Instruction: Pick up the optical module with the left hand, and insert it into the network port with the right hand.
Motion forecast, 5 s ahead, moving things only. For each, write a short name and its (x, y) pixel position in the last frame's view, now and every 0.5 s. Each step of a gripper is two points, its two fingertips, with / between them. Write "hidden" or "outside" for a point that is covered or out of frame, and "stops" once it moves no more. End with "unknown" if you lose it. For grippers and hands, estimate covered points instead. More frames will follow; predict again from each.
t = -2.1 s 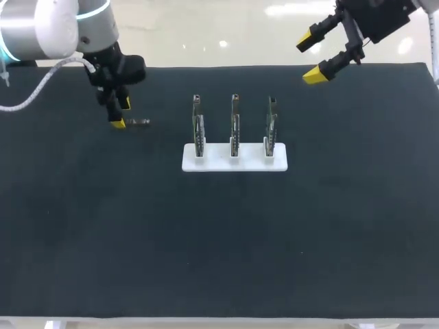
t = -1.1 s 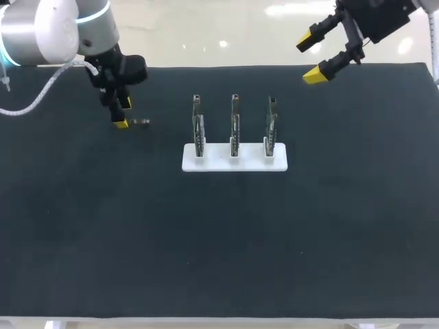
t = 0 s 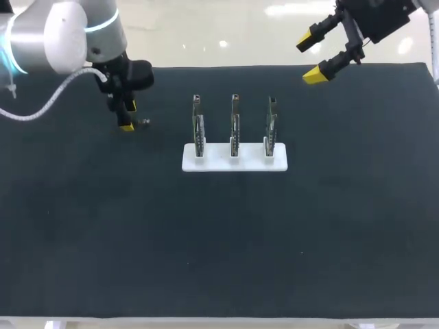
small metal optical module: (137, 122) (138, 121) (136, 115) (126, 93) (115, 71) (114, 72) (114, 73) (126, 74) (158, 73) (190, 74) (208, 72)
robot's left gripper: (132, 108)/(129, 132) (131, 114)/(129, 132) (133, 115)/(132, 125) (128, 89)/(125, 99) (114, 73)/(108, 83) (108, 70)/(101, 81) (117, 77)/(112, 89) (119, 73)/(113, 86) (160, 75)/(156, 88) (194, 78)/(192, 92) (211, 75)/(211, 88)

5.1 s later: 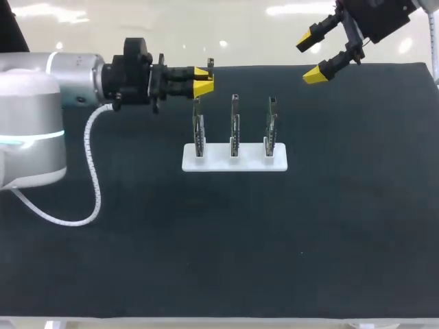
robot's left gripper: (213, 75)/(213, 88) (214, 75)/(214, 88) (214, 75)/(214, 88) (214, 75)/(214, 88) (214, 75)/(214, 88) (214, 75)/(214, 88) (214, 75)/(214, 88) (214, 75)/(214, 88) (214, 75)/(214, 88) (214, 71)/(214, 92) (209, 63)/(209, 93)
robot's right gripper: (306, 79)/(300, 50) (306, 79)/(300, 50) (306, 79)/(300, 50) (287, 69)/(282, 39) (241, 60)/(241, 32) (219, 68)/(221, 38) (207, 72)/(210, 50) (209, 69)/(211, 57) (208, 68)/(209, 58) stops

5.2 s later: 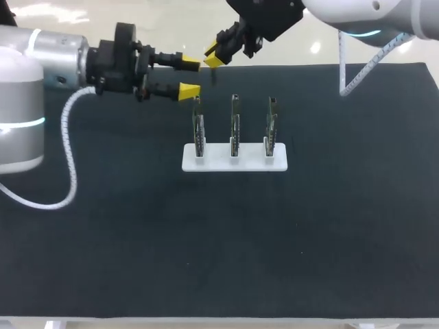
small metal optical module: (213, 71) (214, 71) (214, 69) (224, 63) (245, 66) (262, 77) (270, 82) (274, 86) stops
robot's left gripper: (199, 63)/(198, 93) (170, 61)/(167, 87) (163, 54)/(159, 84) stops
robot's right gripper: (209, 63)/(210, 58) (209, 63)/(210, 58) (210, 61)/(211, 56) (216, 54)/(216, 50) (242, 58)/(242, 54) (260, 71)/(260, 67) (271, 77)/(271, 73) (271, 80)/(271, 75) stops

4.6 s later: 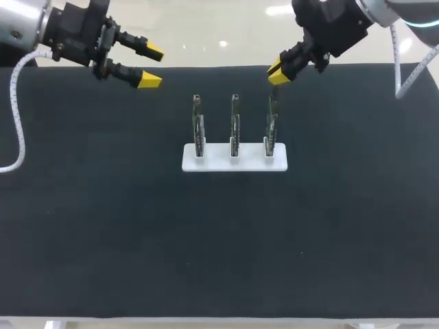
small metal optical module: (275, 88) (276, 88) (274, 90) (274, 91) (274, 92) (274, 92) (274, 93) (273, 99) (273, 103) stops
robot's right gripper: (272, 81)/(272, 76) (273, 80)/(273, 76) (271, 81)/(271, 76) (271, 84)/(270, 73) (271, 79)/(270, 71) (271, 76)/(271, 75) (273, 79)/(273, 79) (271, 85)/(271, 85) (270, 91)/(270, 90) (270, 94)/(270, 93) (272, 89)/(272, 89)

